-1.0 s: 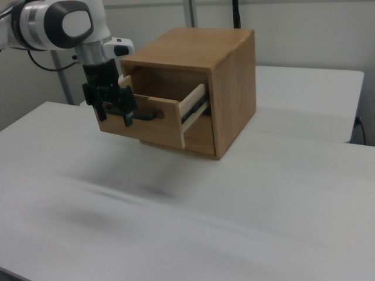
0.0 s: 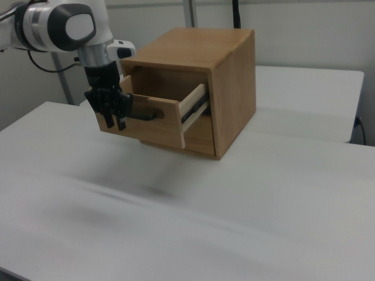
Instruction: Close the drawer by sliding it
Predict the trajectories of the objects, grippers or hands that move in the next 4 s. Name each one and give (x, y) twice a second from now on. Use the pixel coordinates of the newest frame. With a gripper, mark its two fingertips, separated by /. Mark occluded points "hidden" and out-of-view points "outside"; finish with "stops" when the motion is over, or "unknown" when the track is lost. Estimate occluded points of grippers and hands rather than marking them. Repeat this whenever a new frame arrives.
wooden drawer with black handle: (152, 111) (152, 111) (153, 109) (156, 105) (166, 96) (167, 93) stops
gripper: (124, 129)/(112, 127) (122, 131)/(121, 131) (130, 132)/(129, 132) (140, 126)/(139, 126) (162, 107)/(161, 106) (167, 99)/(167, 98) (164, 113)/(163, 112) (136, 118)/(135, 118) (131, 120)/(121, 118)

